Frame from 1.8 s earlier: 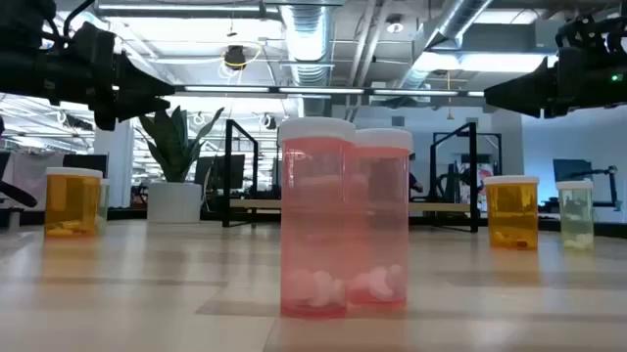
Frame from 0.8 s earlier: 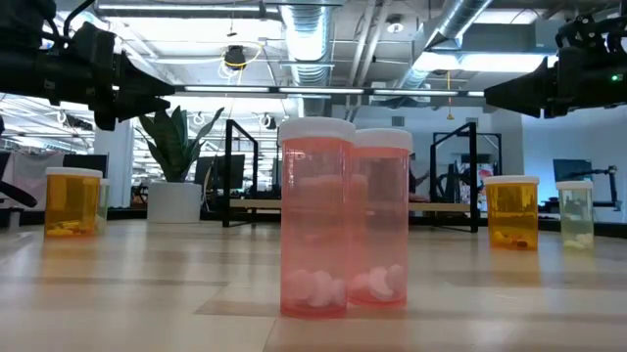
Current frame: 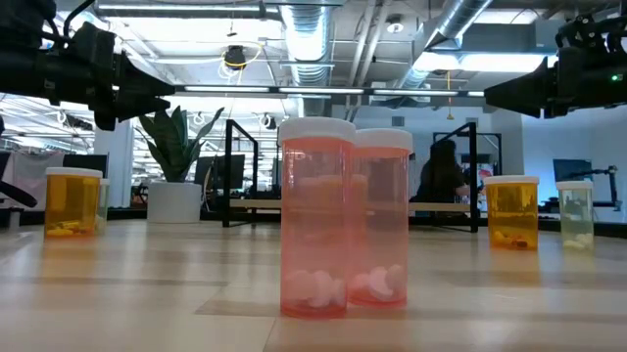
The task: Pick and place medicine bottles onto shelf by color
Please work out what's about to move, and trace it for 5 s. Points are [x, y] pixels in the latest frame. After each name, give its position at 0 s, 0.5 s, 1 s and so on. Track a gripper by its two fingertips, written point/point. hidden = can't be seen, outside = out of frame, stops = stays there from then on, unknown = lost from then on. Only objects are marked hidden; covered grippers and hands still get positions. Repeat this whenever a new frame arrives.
robot's right gripper: [484, 96]/[487, 102] [484, 96]/[487, 102] [484, 96]/[487, 102] [486, 77]/[486, 94] [493, 53]/[484, 84] [495, 23]/[487, 57] [479, 7]/[477, 43] [455, 45]/[471, 78] [434, 89]/[462, 118] [461, 123]/[475, 145] [486, 125]/[480, 150]

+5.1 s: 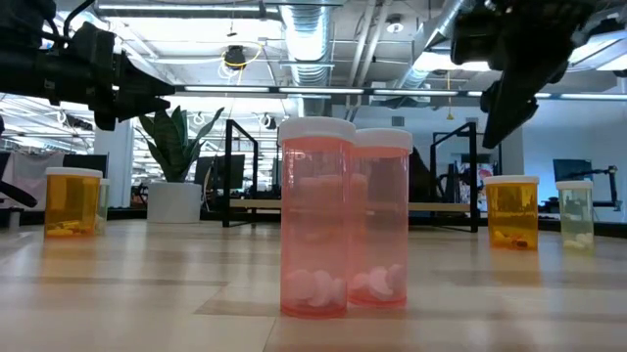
amber pill bottle: [511, 212] [511, 212] [511, 212] [510, 212] [505, 212] [505, 212] [506, 212] [506, 212] [502, 208] [495, 198] [476, 176]
robot's right gripper: [495, 122]/[484, 148] [506, 125]/[482, 155] [527, 178]/[494, 198] [503, 202]/[488, 218] [491, 202]/[492, 218] [490, 205]/[499, 218] [495, 207]/[508, 219] [492, 206]/[505, 219] [488, 205]/[497, 216] [486, 203]/[496, 213] [463, 170]/[473, 179]

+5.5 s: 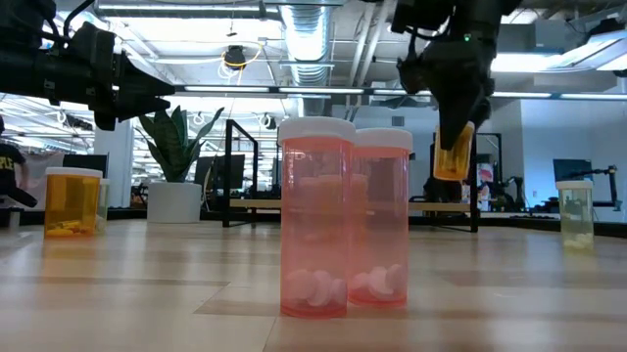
amber pill bottle: [454, 151] [445, 145] [433, 149] [416, 170] [404, 171] [407, 174] [404, 173] [408, 182] stops
robot's right gripper: [445, 149]/[451, 158] [446, 139]/[441, 146] [431, 150]/[424, 153] [420, 177]/[414, 178] [400, 174]/[404, 174] [398, 175]/[409, 176] [398, 177]/[403, 177] [404, 185]/[407, 185] [409, 189]/[410, 188] [405, 193]/[406, 192] [404, 192]/[404, 191]

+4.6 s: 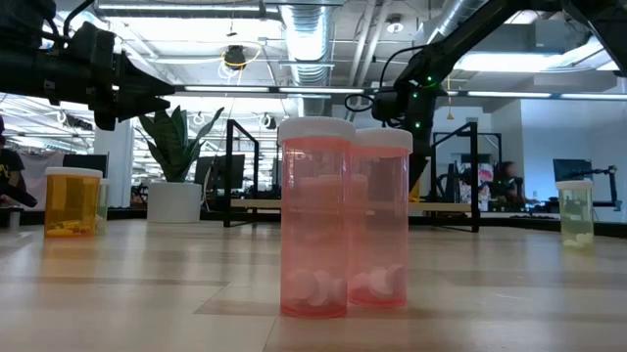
robot's right gripper: [405, 192]/[405, 192] [404, 192]/[404, 191] [405, 191]/[406, 190] [405, 179]/[410, 179] [408, 162]/[415, 162] [412, 116]/[421, 122] [443, 108]/[463, 118] [509, 133]/[550, 140] [530, 157]/[599, 158] [529, 184]/[604, 186] [537, 202]/[612, 210]

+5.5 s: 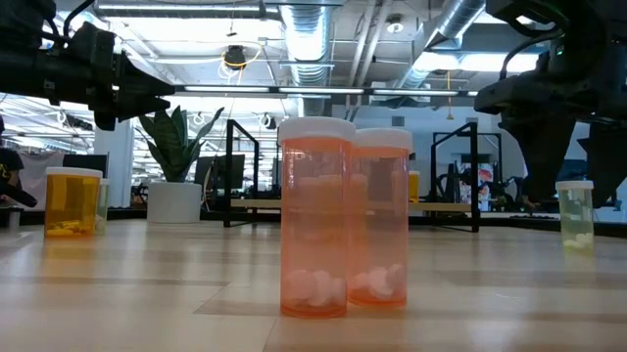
pale green pill bottle: [576, 215] [576, 215] [567, 214] [540, 203] [484, 176] [429, 149] [398, 135] [377, 139] [359, 147] [369, 158] [370, 164]
robot's right gripper: [540, 202]/[596, 209] [547, 208]/[591, 214] [553, 216]/[576, 219] [523, 204]/[543, 208] [464, 178]/[478, 182] [420, 147]/[431, 153] [386, 128]/[397, 135] [358, 141]/[368, 149] [354, 153]/[362, 156] [373, 164]/[380, 166] [371, 169]/[376, 170]

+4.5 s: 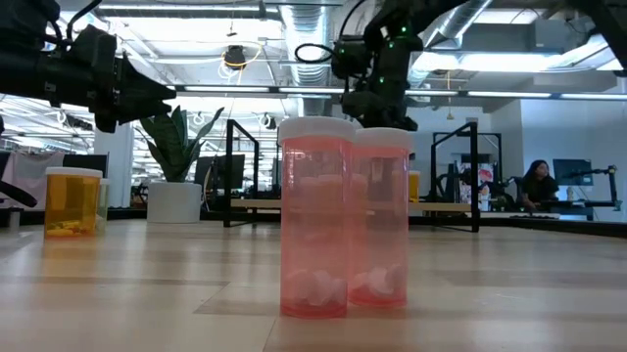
pale green pill bottle: [369, 158] [370, 164] [374, 180] [376, 180] [376, 180] [376, 181] [377, 183] stops
robot's right gripper: [373, 164]/[380, 166] [371, 169]/[376, 170] [371, 185]/[376, 186] [366, 183]/[370, 184] [366, 183]/[370, 184] [366, 183]/[369, 183] [366, 186]/[369, 186] stops

